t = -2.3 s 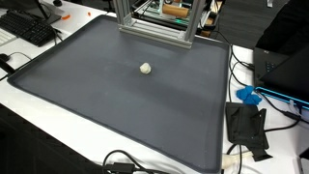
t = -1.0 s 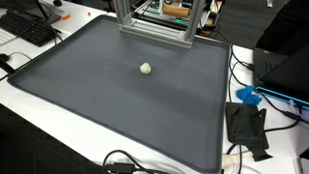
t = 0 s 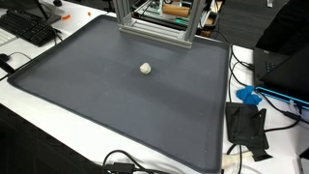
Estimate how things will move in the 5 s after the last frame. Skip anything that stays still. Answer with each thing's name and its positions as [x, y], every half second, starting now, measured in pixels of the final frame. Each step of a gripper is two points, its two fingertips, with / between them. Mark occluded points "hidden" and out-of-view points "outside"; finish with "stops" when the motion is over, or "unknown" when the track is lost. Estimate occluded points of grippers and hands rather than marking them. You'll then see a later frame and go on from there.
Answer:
wooden roller with handle: [176, 8] [175, 6] [169, 9] [166, 14] [163, 32] [153, 47] [150, 52] [148, 55] [147, 59] [145, 63] [145, 64]
black robot gripper: outside outside outside outside [155, 1]/[174, 3] [145, 16]/[164, 19] [141, 24]/[160, 27] [140, 30]/[157, 32] [138, 34]/[155, 37] [136, 38]/[154, 40] [136, 39]/[154, 41]

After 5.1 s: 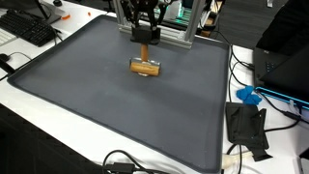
wooden roller with handle: [145, 63] [147, 59] [147, 57] [146, 58] [145, 59] [140, 63] [134, 66] [137, 65] [143, 62] [151, 59] [152, 59]
black robot gripper: [136, 38]/[154, 40] [138, 35]/[156, 37] [140, 33]/[156, 35] [141, 33]/[156, 36] [141, 33]/[155, 38] [137, 36]/[150, 41] [133, 40]/[144, 45] [135, 38]/[146, 44] [140, 36]/[151, 41] [147, 34]/[160, 40] [148, 35]/[161, 41]

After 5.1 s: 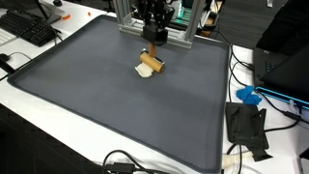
wooden roller with handle: [152, 59] [147, 63] [141, 69] [139, 71] [147, 65] [154, 61] [157, 60] [156, 60] [154, 60] stops
black robot gripper: [148, 35]/[161, 41] [144, 38]/[158, 44] [139, 43]/[154, 48] [137, 44]/[152, 49] [144, 41]/[157, 46] [151, 38]/[163, 44] [152, 37]/[166, 42] [150, 37]/[165, 41] [146, 38]/[163, 39] [144, 39]/[161, 37] [144, 40]/[160, 37]

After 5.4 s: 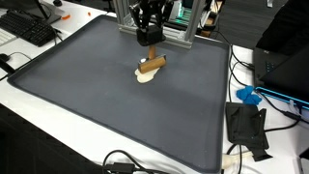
wooden roller with handle: [152, 60] [156, 64] [157, 65] [151, 59] [144, 53] [147, 55] [152, 60] [156, 65] [156, 66] [152, 59] [150, 55]
black robot gripper: [143, 41]/[159, 36] [147, 44]/[163, 39] [148, 44]/[164, 40] [142, 39]/[157, 35] [136, 35]/[151, 30] [138, 36]/[153, 32] [143, 40]/[158, 36] [146, 44]/[162, 40] [146, 44]/[162, 40] [142, 38]/[158, 35] [140, 34]/[156, 32]

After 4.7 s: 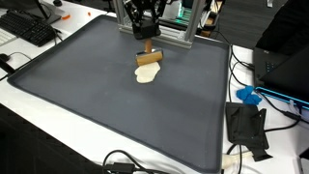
wooden roller with handle: [149, 54] [150, 55] [149, 58] [144, 64] [140, 68] [137, 69] [137, 62] [144, 47] [154, 30] [165, 16] [173, 10]
black robot gripper: [140, 34]/[155, 31] [140, 34]/[156, 33] [140, 35]/[157, 37] [138, 40]/[154, 44] [136, 42]/[152, 47] [133, 42]/[148, 48] [133, 35]/[147, 40] [139, 17]/[154, 21] outside outside outside

